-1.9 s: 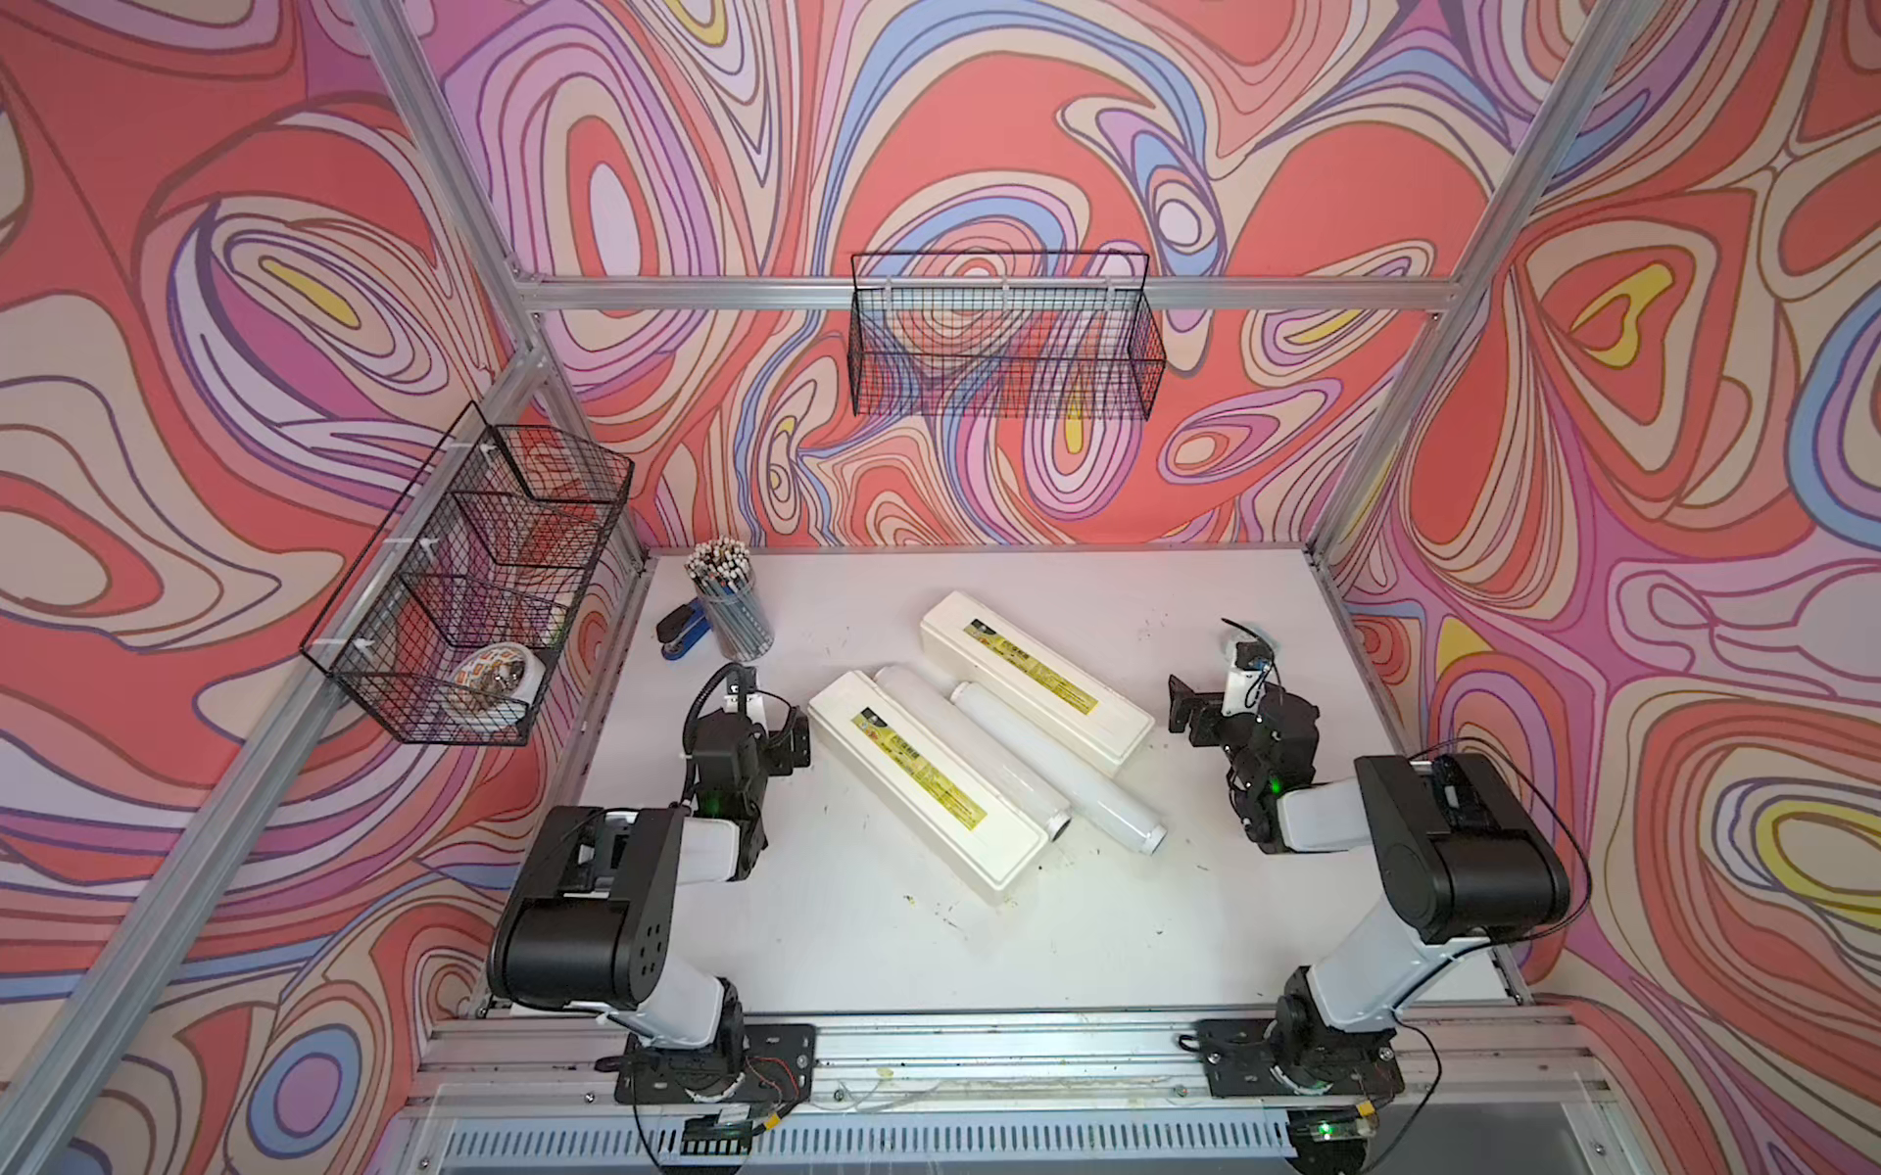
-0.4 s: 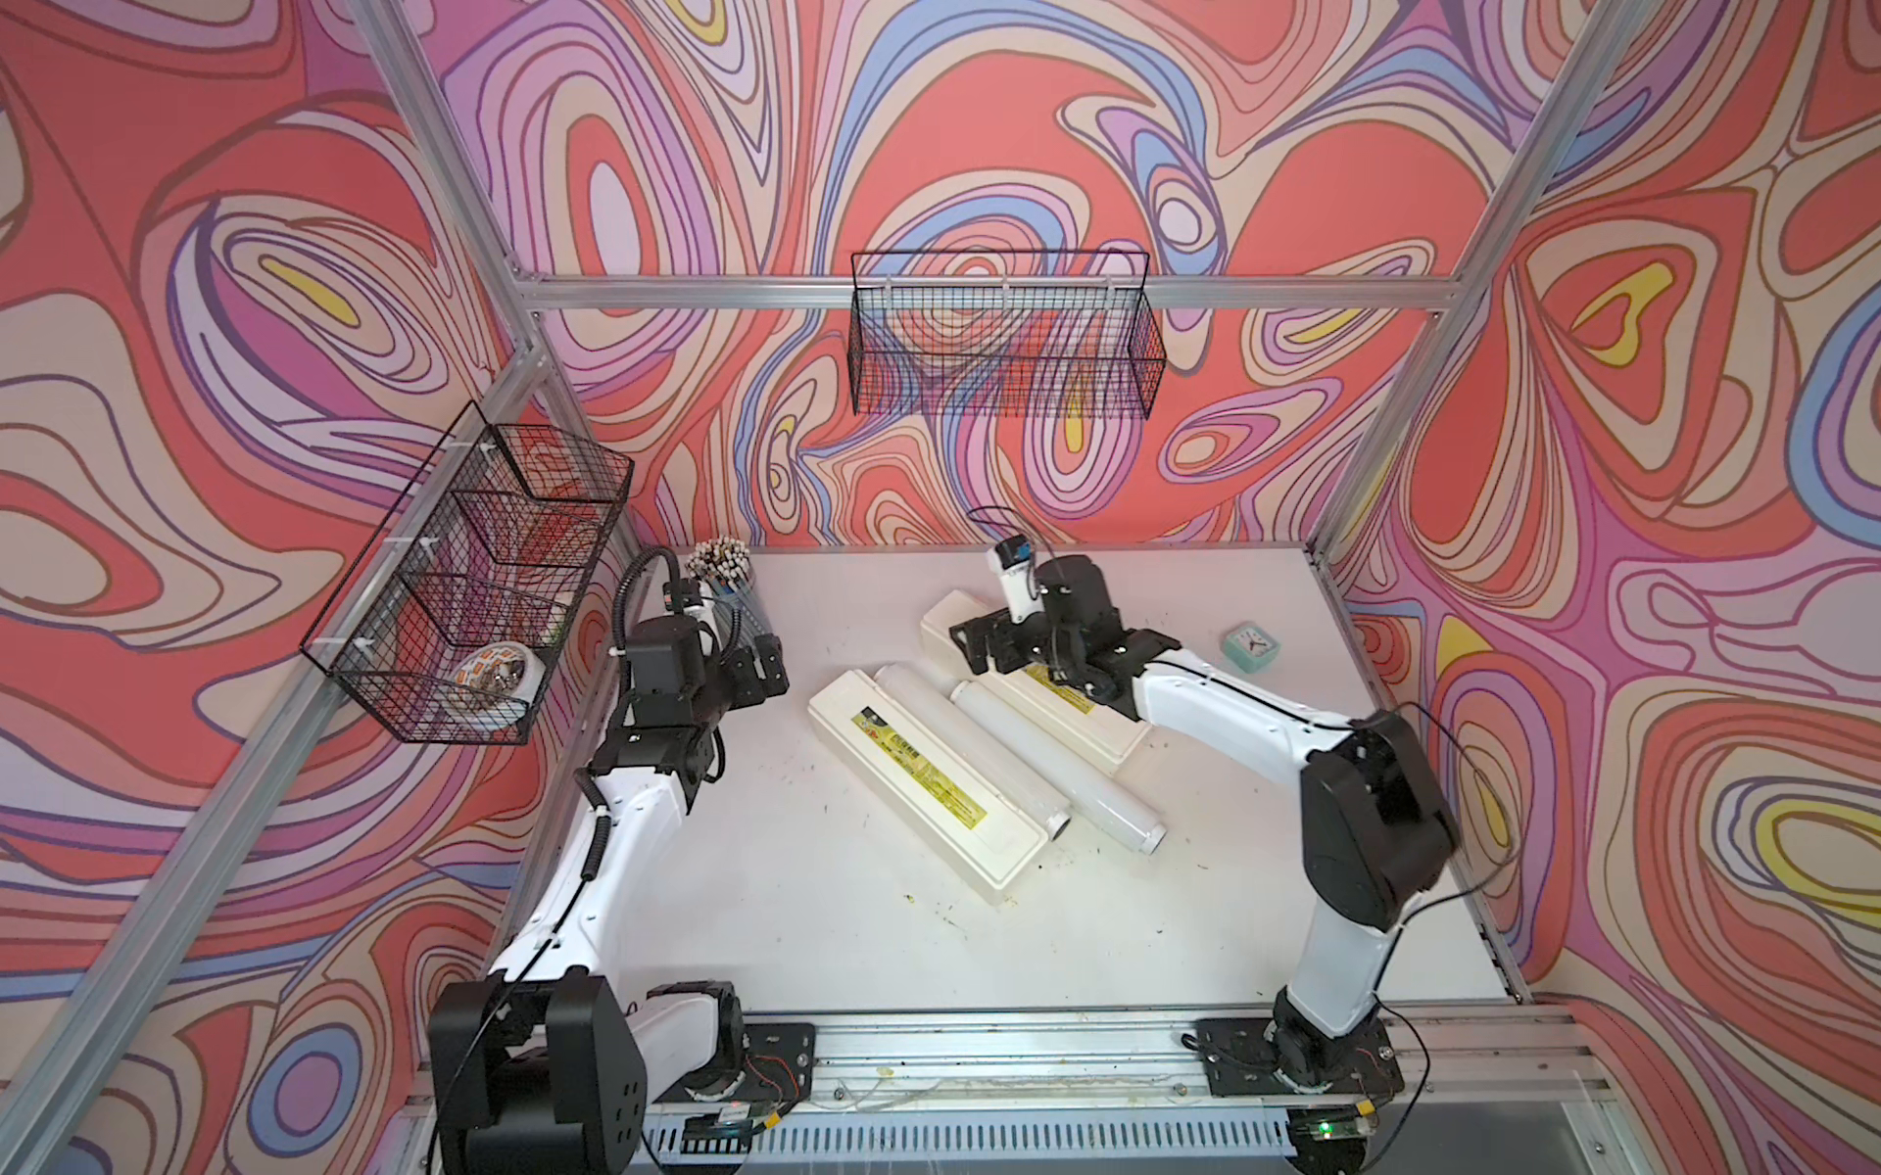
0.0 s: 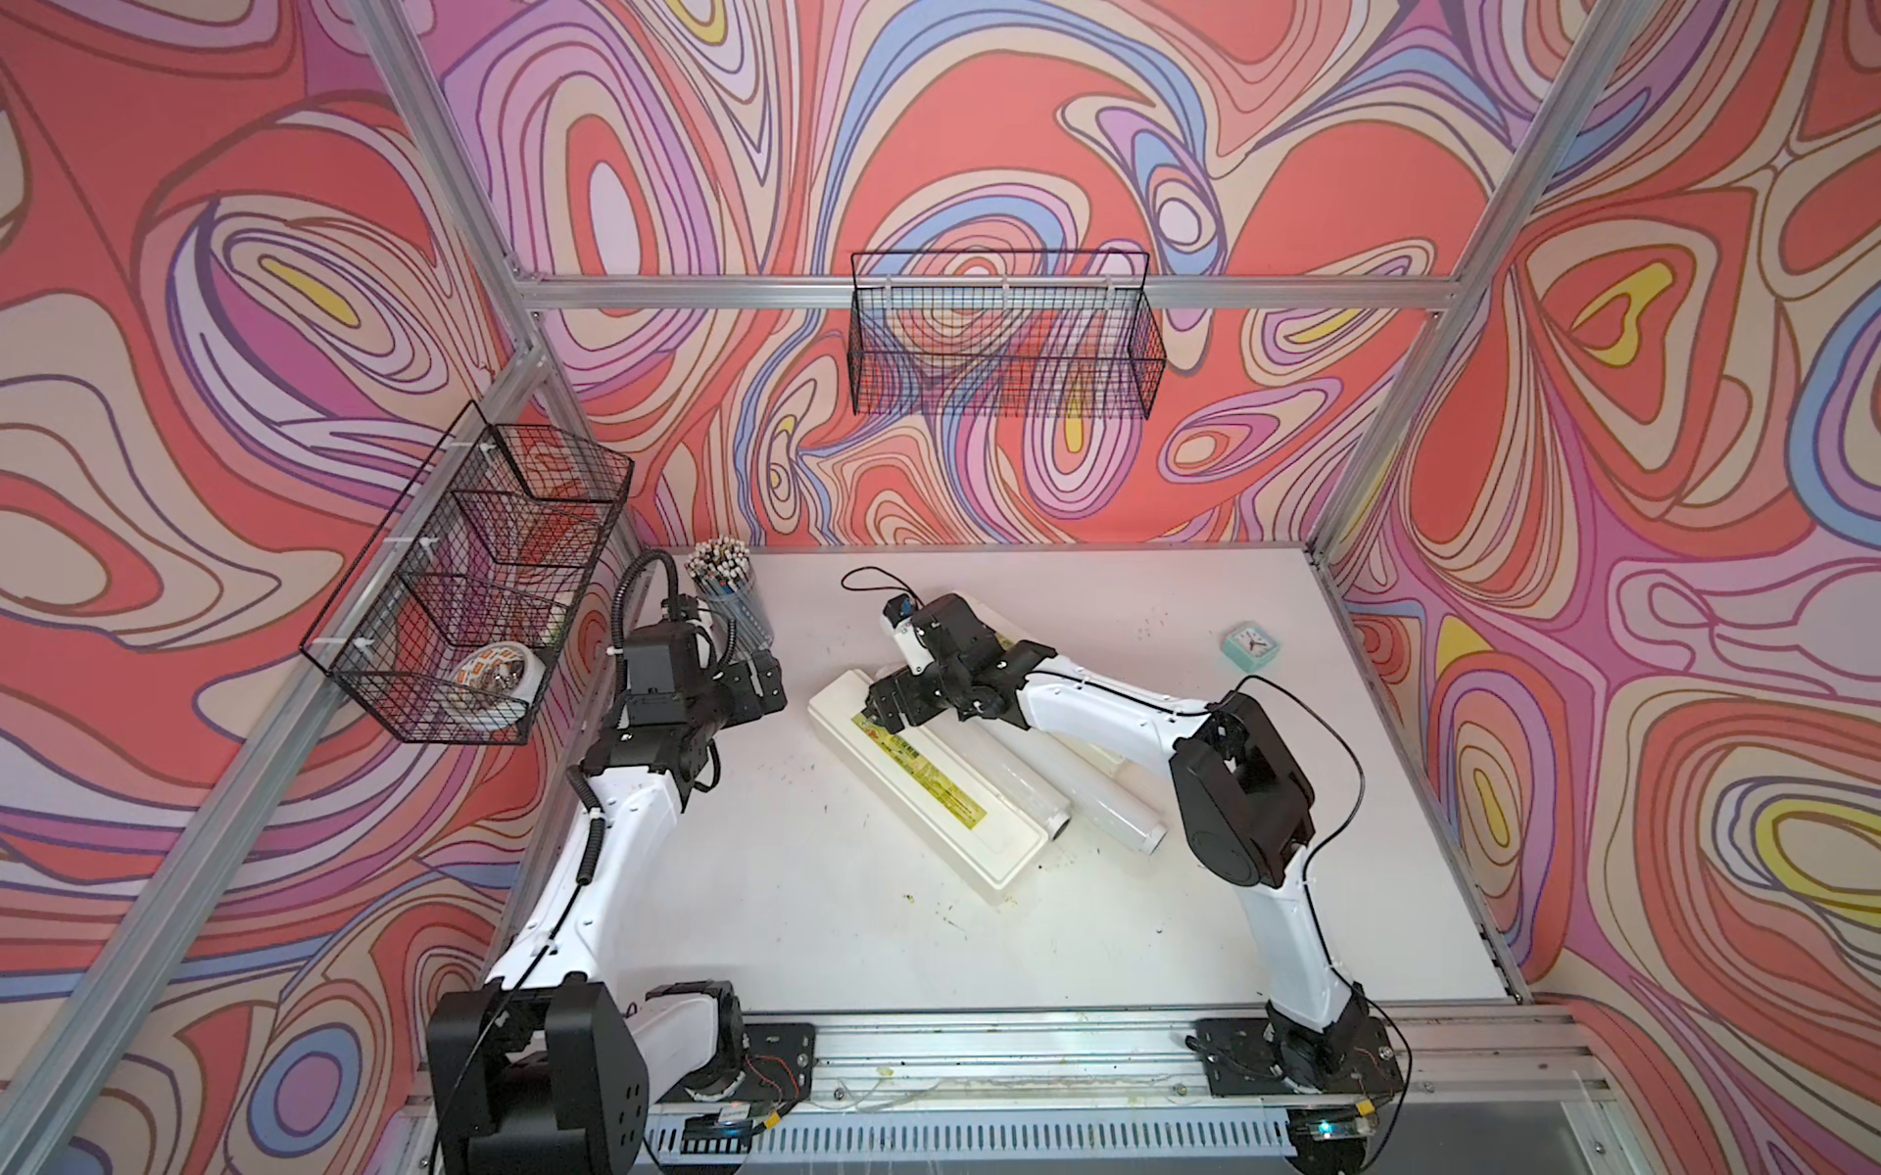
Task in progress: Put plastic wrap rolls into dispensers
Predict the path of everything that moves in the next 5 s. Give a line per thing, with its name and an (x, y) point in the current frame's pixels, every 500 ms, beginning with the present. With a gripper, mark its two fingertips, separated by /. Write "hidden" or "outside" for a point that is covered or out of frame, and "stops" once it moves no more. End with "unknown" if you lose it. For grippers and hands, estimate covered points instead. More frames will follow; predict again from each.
cream dispenser lid with yellow label: (929, 775) (929, 775) (929, 775) (924, 778) (928, 750) (959, 701) (998, 695) (1006, 695) stops
cream dispenser base tray: (929, 784) (929, 784) (929, 784) (926, 787) (926, 759) (952, 712) (982, 714) stops
white plastic wrap roll: (1058, 767) (1058, 767) (1058, 767) (1058, 767) (1060, 762) (1070, 737) stops
robot's left gripper: (702, 686)/(775, 666) (696, 689)/(769, 668) (697, 689)/(770, 667) (697, 680)/(771, 660) (707, 645)/(780, 631) (767, 627)/(829, 645) (834, 647)/(877, 706) (853, 673)/(889, 736) (874, 655)/(906, 720) (883, 645)/(914, 710) (895, 637)/(927, 700)
robot's right gripper: (870, 702)/(925, 672) (836, 721)/(891, 686) (836, 738)/(891, 700) (834, 737)/(884, 702) (836, 722)/(884, 676) (883, 644)/(930, 600) (896, 684)/(918, 624) (918, 723)/(923, 654) (923, 712)/(924, 643) (927, 703)/(928, 636) (931, 697)/(932, 631)

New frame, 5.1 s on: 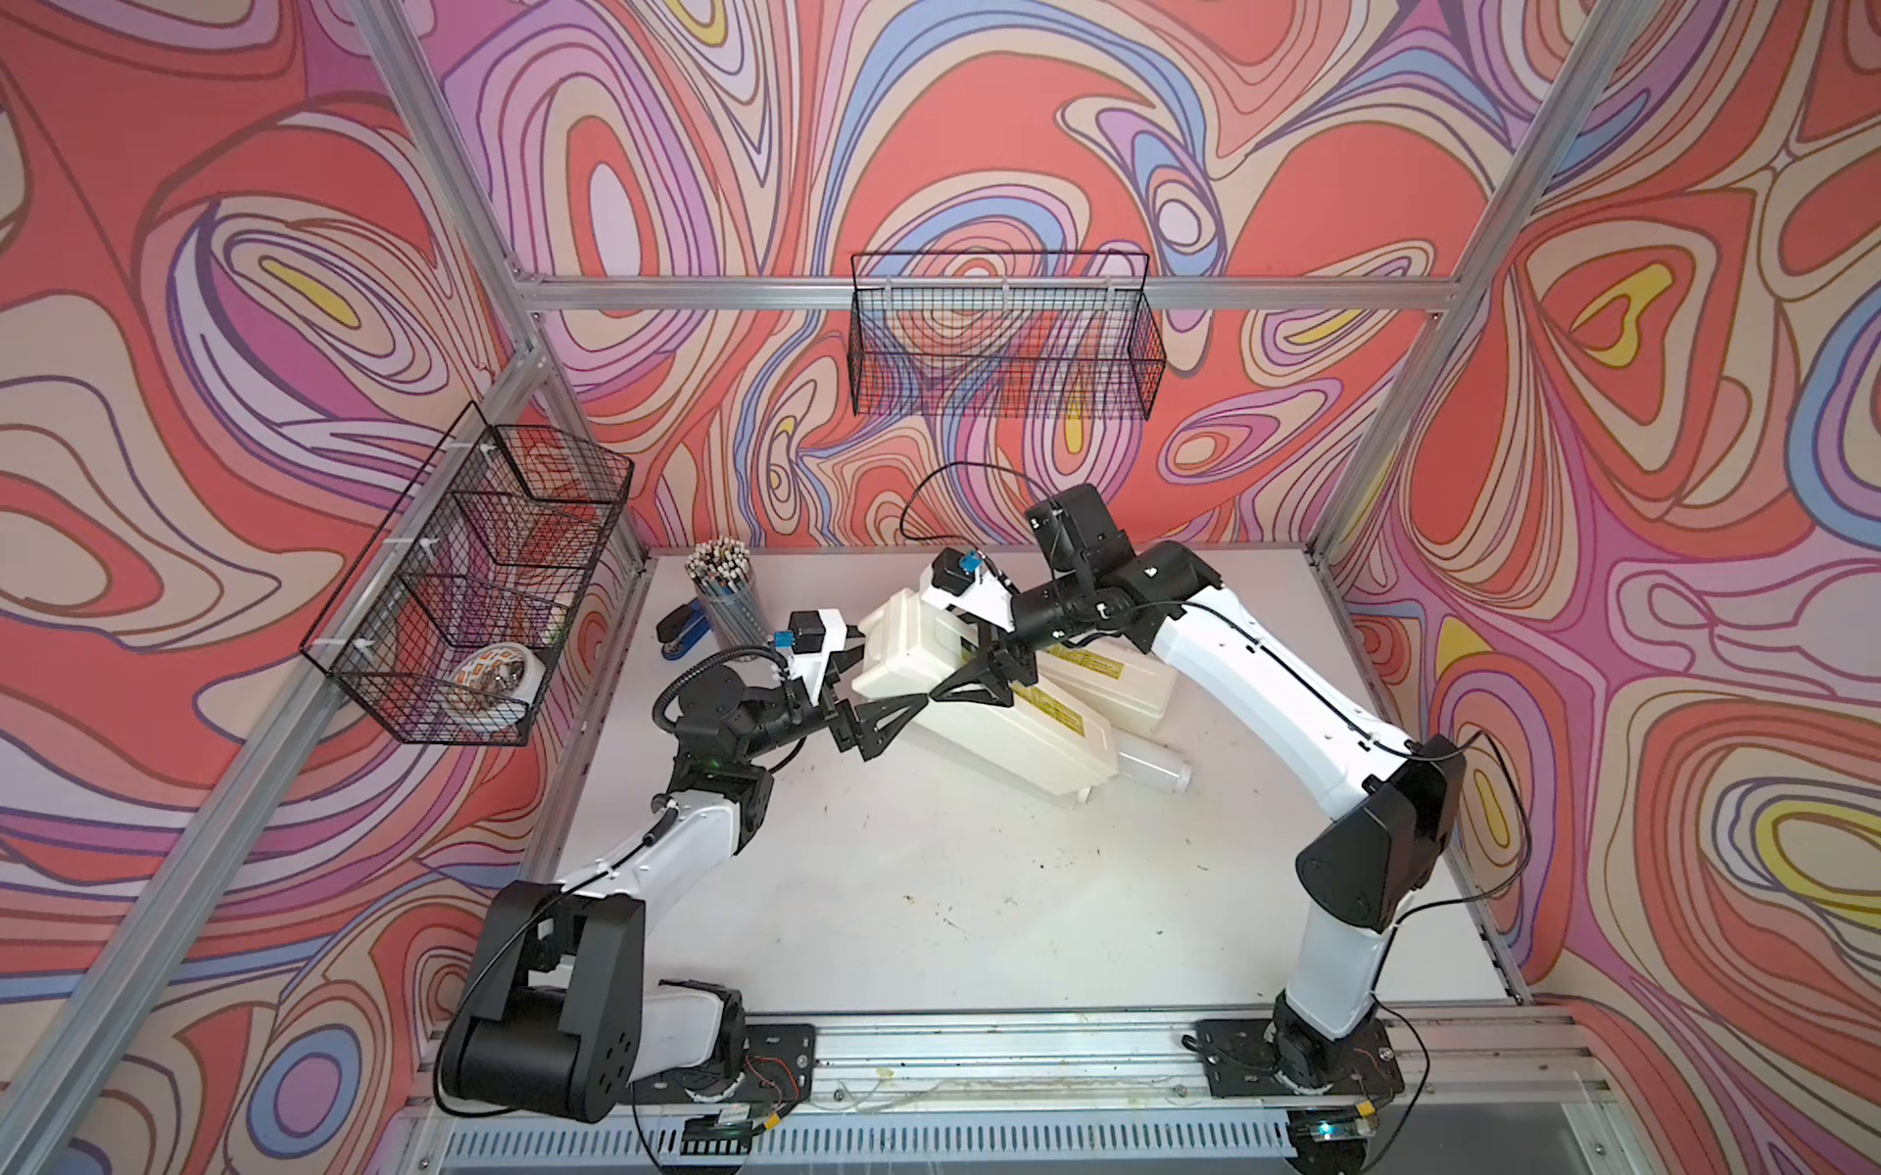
cream dispenser lid with yellow label: (1014, 687) (1014, 684) (1011, 681) (1017, 681) (1023, 681) (1029, 681) (1040, 688) (1051, 695) stops
cream dispenser base tray: (988, 702) (985, 699) (985, 696) (991, 696) (996, 696) (1002, 696) (1012, 706) (1023, 717) stops
robot's left gripper: (896, 634)/(927, 697) (900, 627)/(930, 686) (911, 627)/(936, 681) (917, 632)/(940, 688) (922, 631)/(945, 686) (922, 634)/(947, 687) (909, 653)/(930, 682) (920, 634)/(950, 700) (940, 618)/(960, 686) (962, 619)/(975, 686) (966, 629)/(974, 678)
robot's right gripper: (931, 695)/(932, 629) (931, 687)/(933, 622) (921, 693)/(927, 623) (927, 697)/(939, 624) (935, 694)/(948, 622) (944, 688)/(954, 622) (988, 649)/(1006, 587) (981, 672)/(994, 615) (978, 690)/(985, 637) stops

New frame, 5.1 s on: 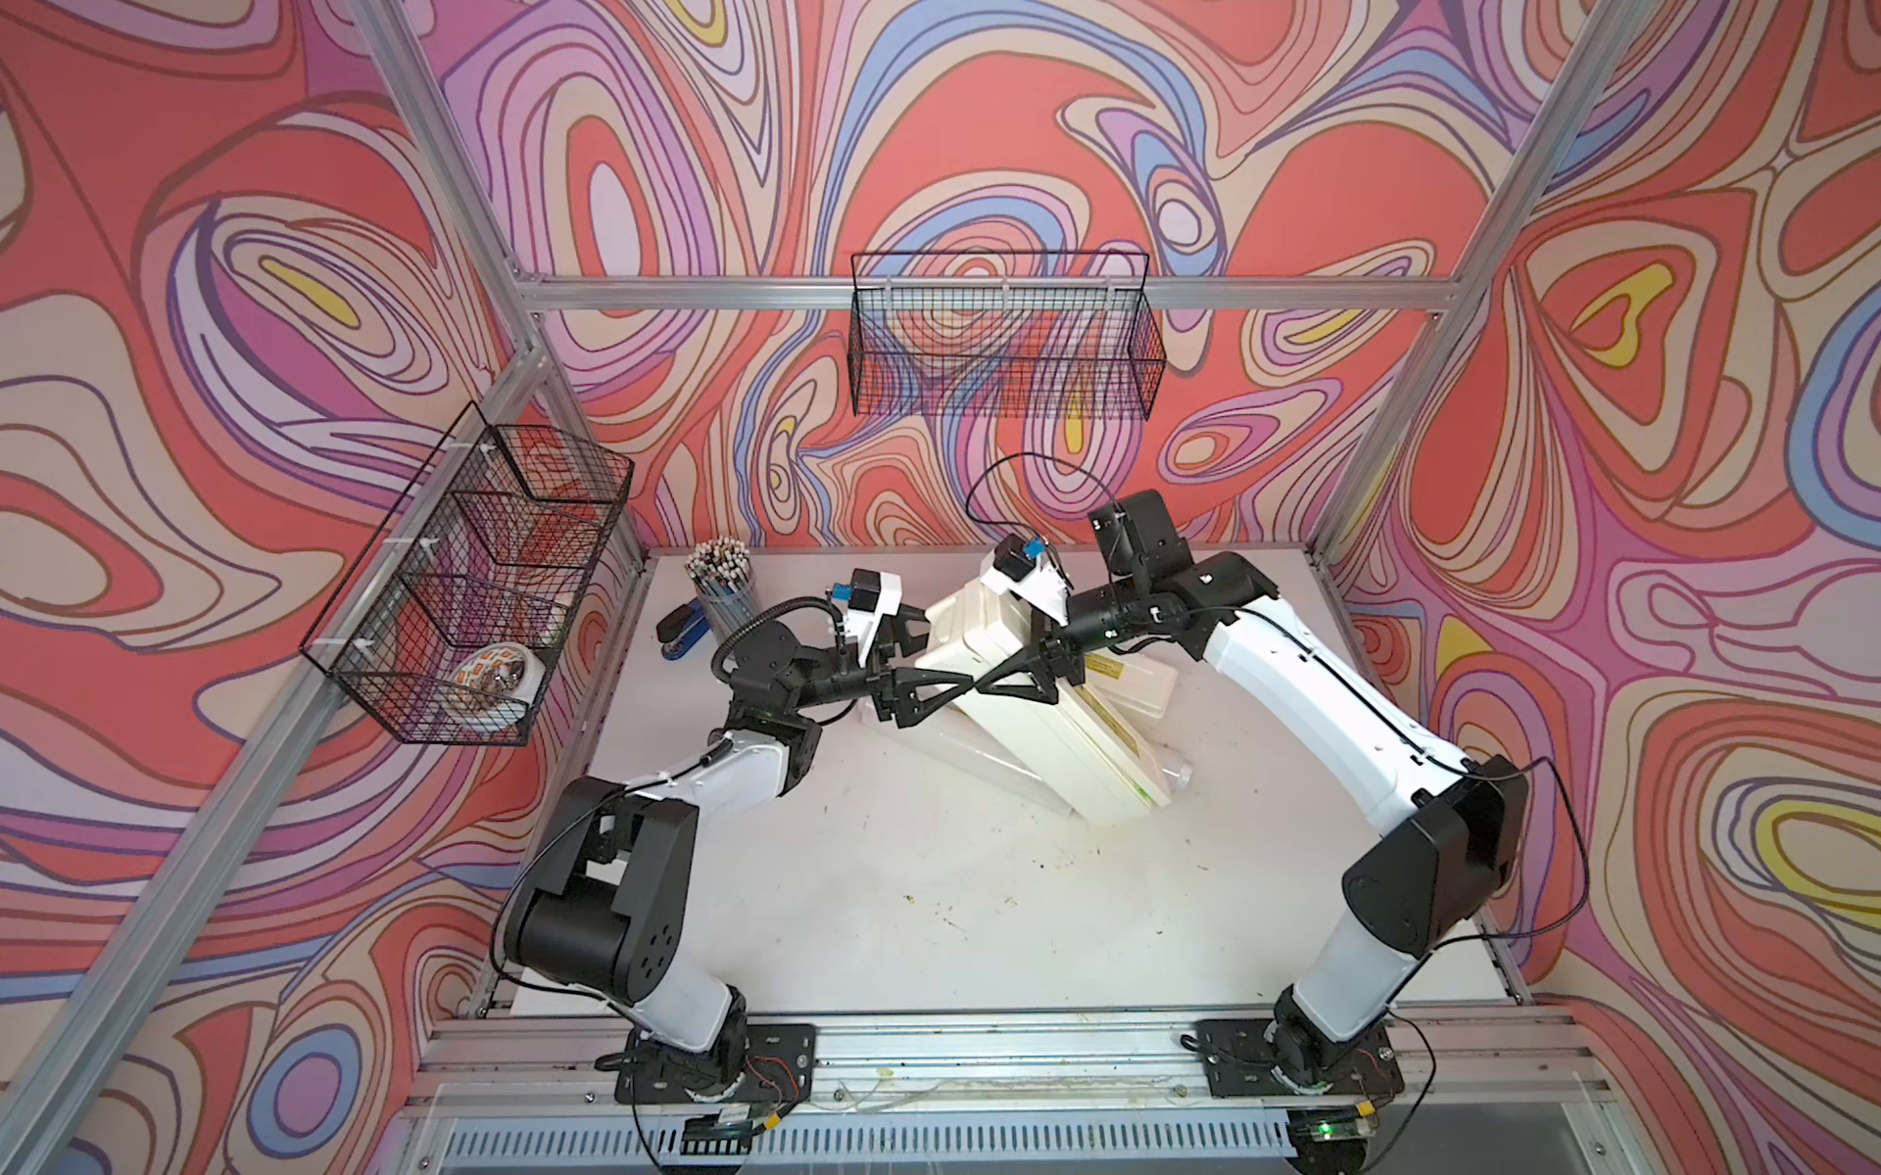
white plastic wrap roll: (982, 758) (979, 761) (974, 762) (968, 768) (962, 777) (957, 785) (951, 796) stops
robot's left gripper: (965, 628)/(974, 678) (955, 635)/(967, 688) (946, 650)/(962, 704) (947, 653)/(965, 705) (946, 658)/(956, 684) (948, 634)/(965, 697) (965, 643)/(971, 711) (981, 656)/(985, 717) (973, 666)/(981, 728) stops
robot's right gripper: (974, 687)/(980, 630) (974, 688)/(980, 631) (975, 691)/(976, 635) (977, 688)/(987, 633) (1004, 650)/(1029, 606) (1002, 685)/(1011, 633) (989, 706)/(987, 645) (987, 718)/(985, 659) stops

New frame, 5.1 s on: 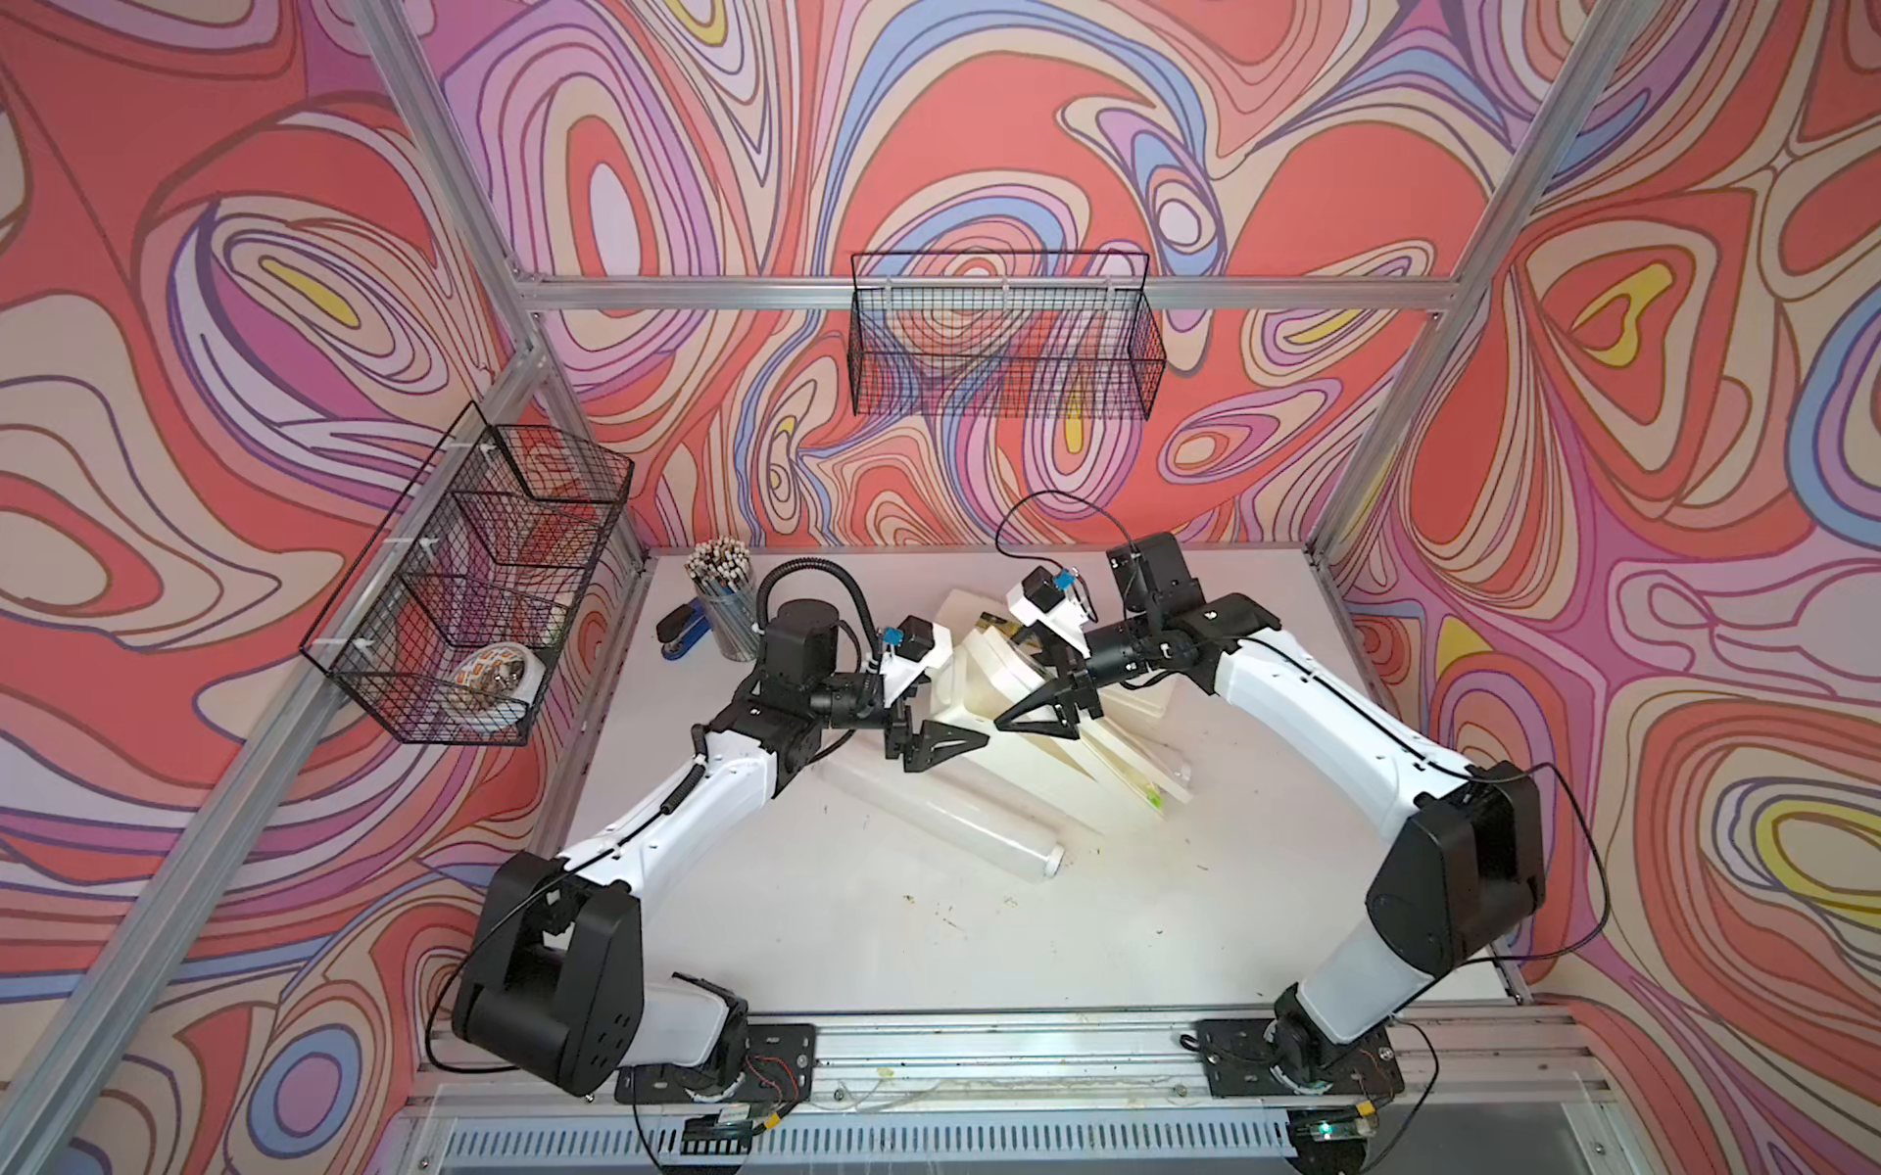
cream dispenser lid with yellow label: (1082, 714) (1090, 705) (1102, 699) (1114, 690) (1149, 690) (1213, 689) (1276, 726) (1276, 756) (1281, 751) (1268, 756) (1261, 759)
cream dispenser base tray: (1040, 737) (1046, 734) (1049, 731) (1043, 726) (1026, 709) (1019, 703) (1022, 706) (1018, 707) (1012, 701) (1003, 697) (996, 703)
closed cream dispenser box with yellow label: (1052, 652) (1052, 652) (1052, 649) (1052, 646) (1057, 639) (1059, 632) (1063, 625) (1068, 617) (1071, 609) stops
white plastic wrap roll: (1076, 728) (1076, 726) (1076, 723) (1076, 714) (1080, 696) (1083, 686) (1086, 682) (1088, 676) (1091, 667) stops
robot's left gripper: (977, 674)/(987, 740) (986, 672)/(995, 739) (993, 679)/(999, 750) (975, 673)/(988, 738) (949, 660)/(969, 723) (943, 669)/(959, 733) (924, 689)/(939, 748) (907, 710)/(919, 767) (904, 697)/(916, 753) (888, 695)/(906, 755) (855, 683)/(893, 736)
robot's right gripper: (997, 719)/(992, 664) (998, 701)/(997, 651) (1001, 671)/(1020, 624) (1022, 647)/(1056, 599) (1055, 634)/(1102, 595) (1175, 607)/(1241, 585) (1238, 652)/(1302, 644) (1214, 684)/(1282, 679) (1231, 648)/(1306, 645) (1210, 673)/(1279, 672) (1216, 674)/(1286, 676)

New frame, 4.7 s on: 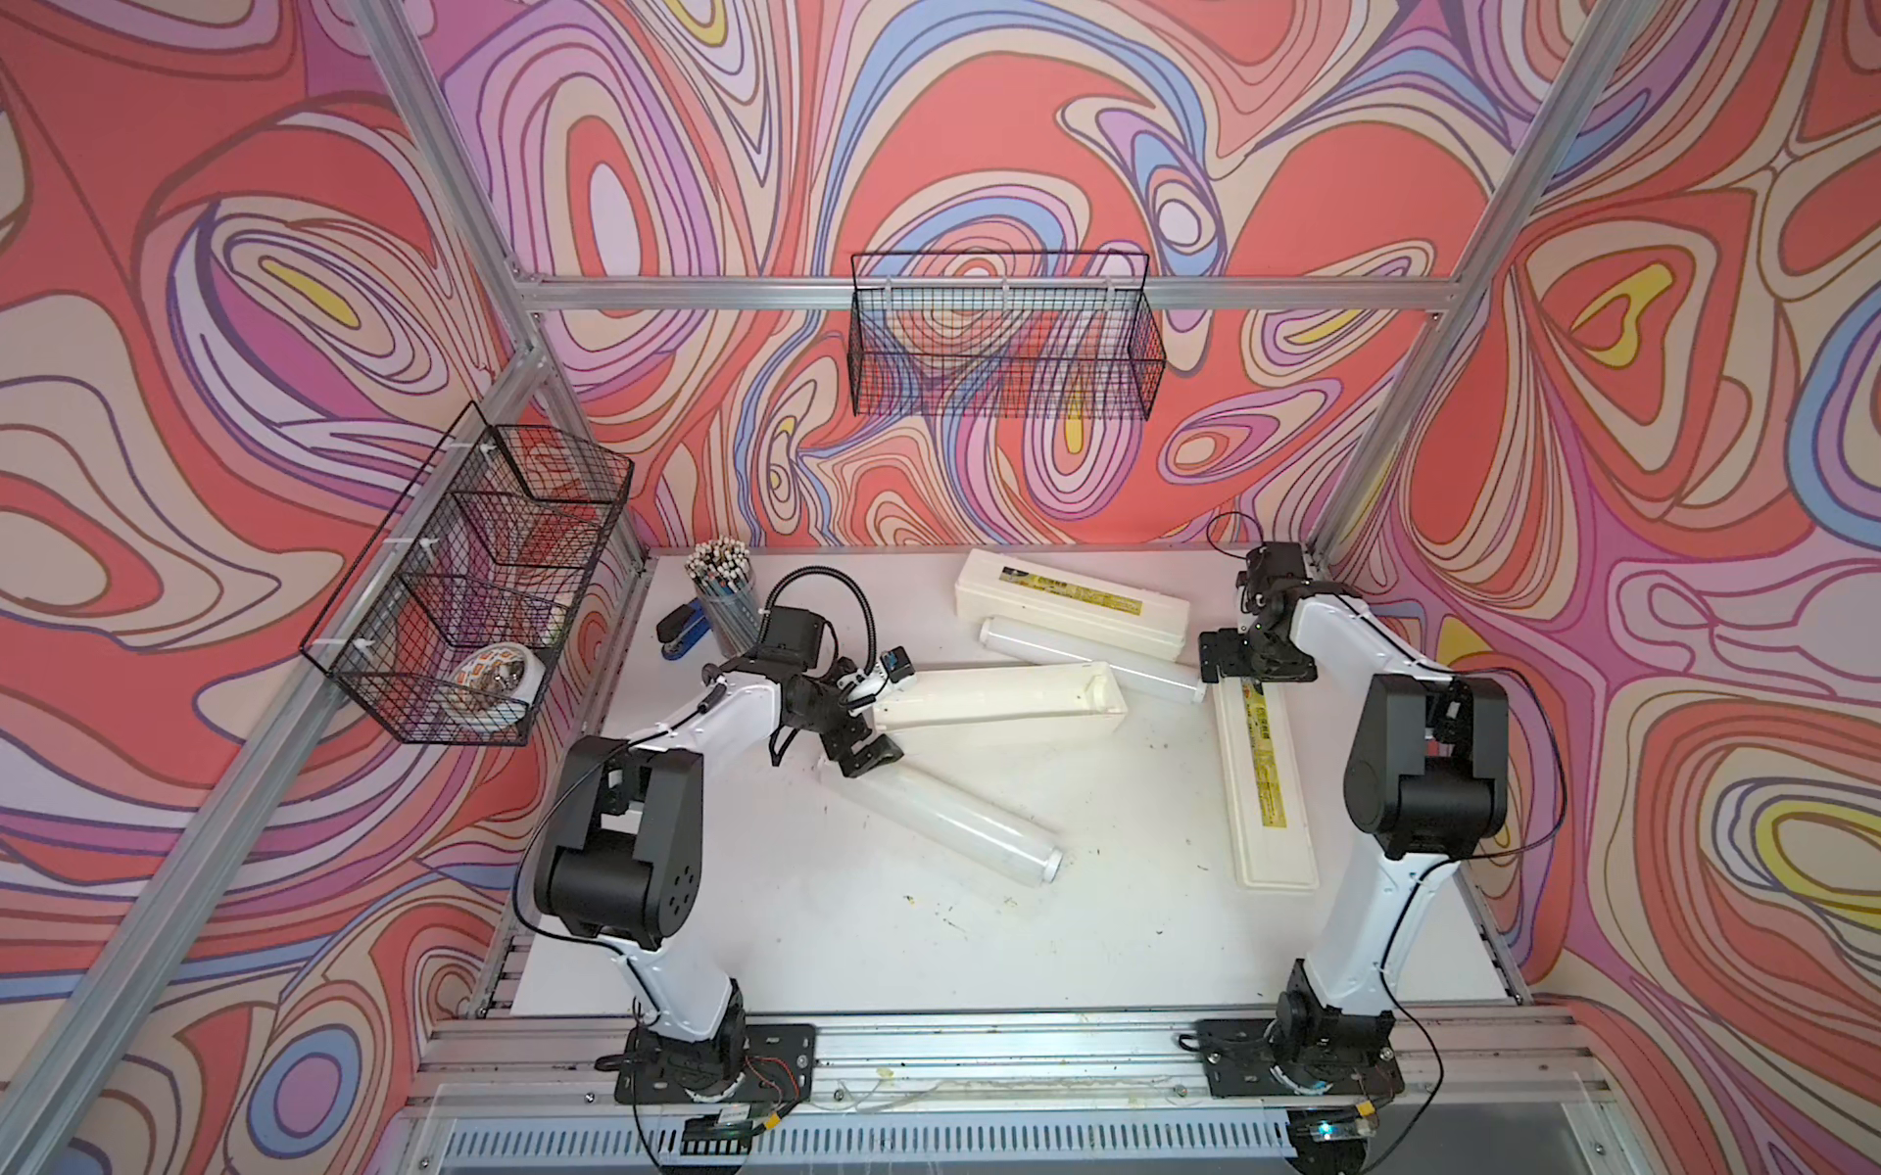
cream dispenser lid with yellow label: (1261, 761) (1261, 758) (1255, 758) (1252, 761) (1258, 764) (1245, 775) (1229, 786) (1223, 799) stops
white plastic wrap roll: (946, 811) (937, 825) (926, 840) (914, 867) (917, 864) (958, 866) (1067, 843) (1142, 845) (1137, 840) (1085, 749) (1026, 676)
robot's left gripper: (874, 697)/(899, 755) (854, 687)/(890, 749) (927, 789)/(920, 870) (945, 834)/(926, 910) (949, 852)/(939, 903) (979, 852)/(974, 907) (1090, 810)/(1092, 865) (1170, 819)/(1176, 874) (1158, 813)/(1167, 868) (1101, 725)/(1109, 780) (1028, 645)/(1037, 695)
robot's right gripper: (1209, 673)/(1278, 673) (1214, 675)/(1284, 674) (1203, 675)/(1271, 673) (1204, 677)/(1273, 679) (1211, 675)/(1279, 681) (1203, 690)/(1270, 700) (1201, 704)/(1270, 719) (1197, 710)/(1268, 724) (1208, 665)/(1282, 676) (1208, 641)/(1284, 651) (1200, 654)/(1273, 666)

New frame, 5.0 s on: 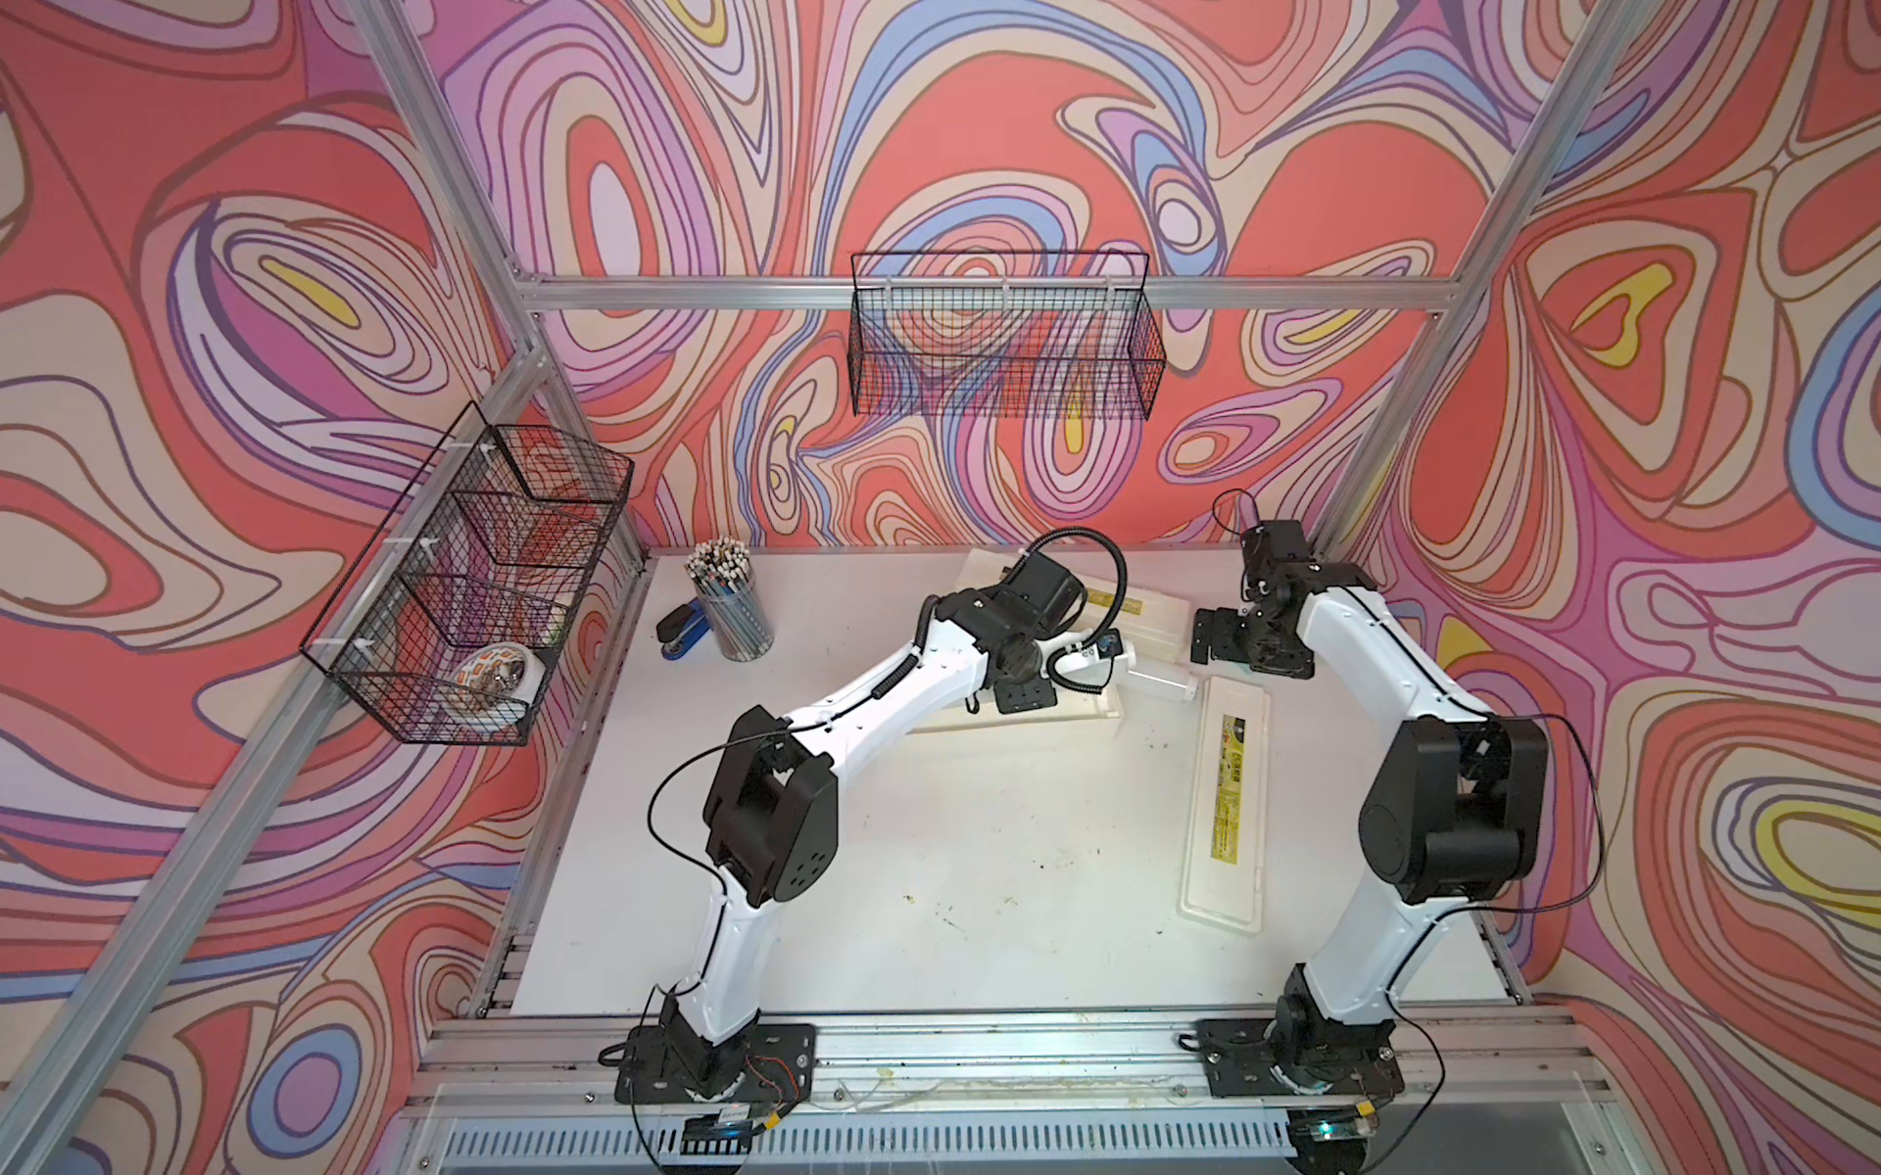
white plastic wrap roll: (1026, 676) (1011, 688) (1005, 696) (999, 702) (997, 702) (995, 701) (994, 700) (993, 701) (989, 708) (991, 718) (993, 723)
robot's left gripper: (1028, 645)/(1037, 695) (1026, 667)/(1035, 713) (1021, 682)/(1029, 728) (1020, 686)/(1026, 733) (1021, 681)/(1022, 728) (1019, 679)/(1019, 726) (1016, 677)/(1014, 725) (1014, 672)/(1011, 720) (1007, 686)/(1004, 734) (1015, 699)/(1009, 747) (1020, 703)/(1013, 753)
robot's right gripper: (1200, 654)/(1273, 666) (1199, 652)/(1272, 663) (1213, 678)/(1286, 696) (1218, 719)/(1291, 741) (1218, 722)/(1291, 745) (1218, 721)/(1291, 744) (1221, 723)/(1294, 745) (1221, 723)/(1293, 746) (1225, 725)/(1298, 747) (1220, 733)/(1292, 760) (1214, 727)/(1282, 759)

